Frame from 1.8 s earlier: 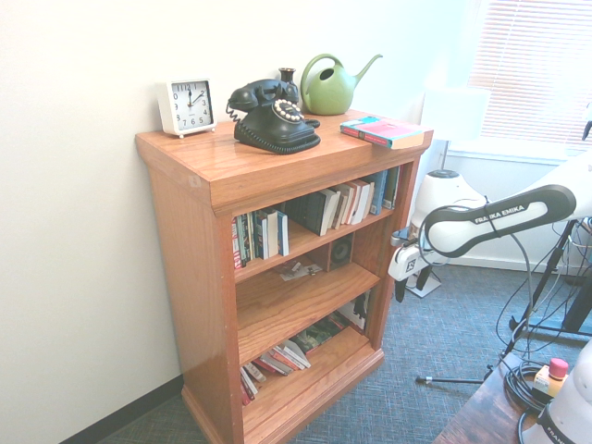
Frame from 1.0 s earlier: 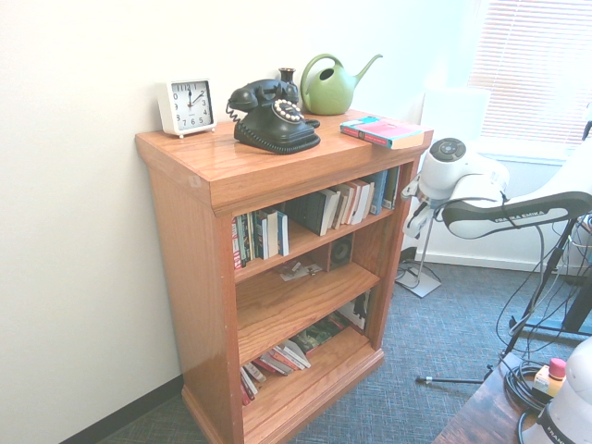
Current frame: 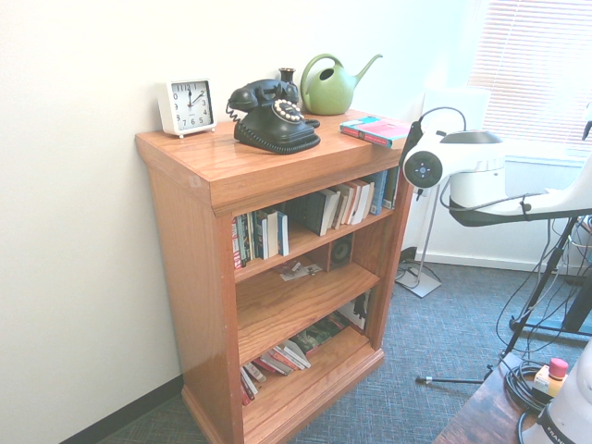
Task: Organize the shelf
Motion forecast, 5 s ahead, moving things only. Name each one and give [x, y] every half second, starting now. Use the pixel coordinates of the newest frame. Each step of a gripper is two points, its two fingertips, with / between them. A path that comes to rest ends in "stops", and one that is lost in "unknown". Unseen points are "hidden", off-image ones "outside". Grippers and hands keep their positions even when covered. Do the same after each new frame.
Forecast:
pink and teal book: [385, 132] [385, 132] [385, 132] [385, 132] [385, 132] [385, 132] [387, 130] [395, 128] [413, 125] [434, 150] [423, 190]
gripper: [444, 133]/[432, 162] [417, 126]/[407, 155] [411, 124]/[402, 152] [401, 119]/[393, 148] [397, 120]/[389, 148] [394, 127]/[389, 144] [392, 130]/[390, 137] [406, 128]/[403, 134] [425, 124]/[421, 130] [454, 145]/[449, 150] [439, 196]/[434, 201]

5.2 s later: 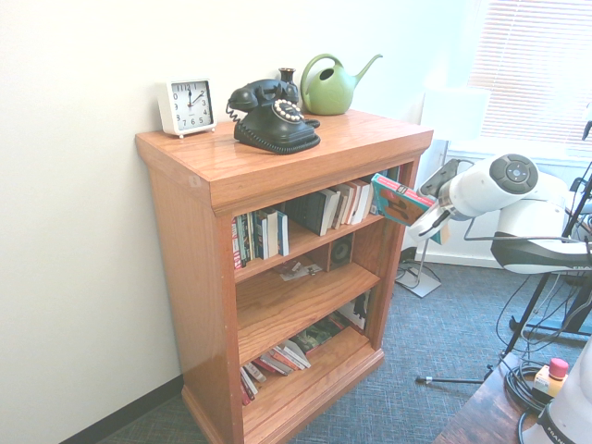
pink and teal book: [410, 208] [375, 233] [352, 235] [338, 241] [327, 244] [328, 233] [312, 231] [304, 234] [296, 231] [288, 228] [287, 228]
gripper: [425, 212]/[420, 216] [389, 236]/[384, 241] [361, 239]/[357, 243] [343, 246]/[338, 250] [333, 234]/[328, 238] [331, 219]/[326, 223] [315, 216]/[310, 220] [306, 223]/[301, 227] [291, 223]/[287, 226] [285, 220]/[280, 223] [284, 220]/[279, 223]

